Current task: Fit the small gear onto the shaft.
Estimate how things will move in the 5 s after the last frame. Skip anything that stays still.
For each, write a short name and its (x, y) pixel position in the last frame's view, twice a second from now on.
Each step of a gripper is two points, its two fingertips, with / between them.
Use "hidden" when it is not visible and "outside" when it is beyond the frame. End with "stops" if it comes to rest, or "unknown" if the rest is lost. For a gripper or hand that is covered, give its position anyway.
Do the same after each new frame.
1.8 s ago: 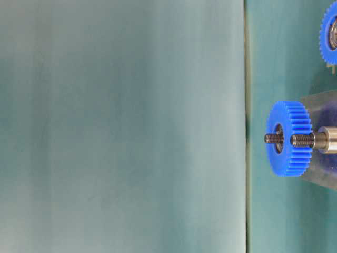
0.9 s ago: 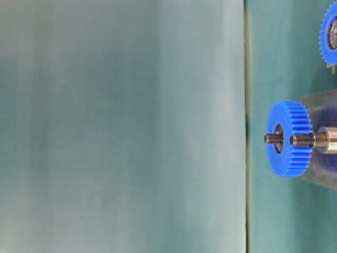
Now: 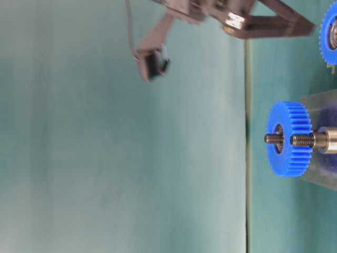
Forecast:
small blue gear: (335, 33) (335, 33) (335, 33) (313, 57) (281, 93) (281, 128) (293, 139) (294, 140) (301, 140) (307, 140) (307, 140)
black robot gripper: (314, 30)/(312, 28) (324, 31)/(322, 30) (334, 32)/(333, 31) (311, 56)/(308, 55) (274, 89)/(270, 88) (274, 123)/(271, 122) (287, 137)/(283, 135) (288, 140)/(284, 137) (285, 142)/(279, 133) (285, 137)/(279, 125) (288, 125)/(283, 118)

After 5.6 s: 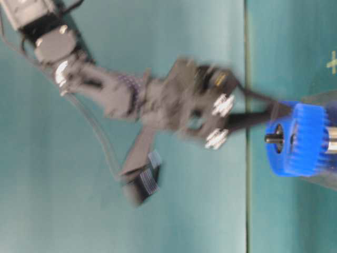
black robot gripper: (292, 110)/(289, 109) (259, 118)/(256, 116) (281, 146)/(278, 144) (299, 104)/(296, 102) (277, 132)/(274, 130) (280, 103)/(277, 101) (292, 48)/(290, 46) (227, 51)/(224, 50) (236, 52)/(234, 51) (242, 59)/(240, 57) (242, 59)/(241, 57)

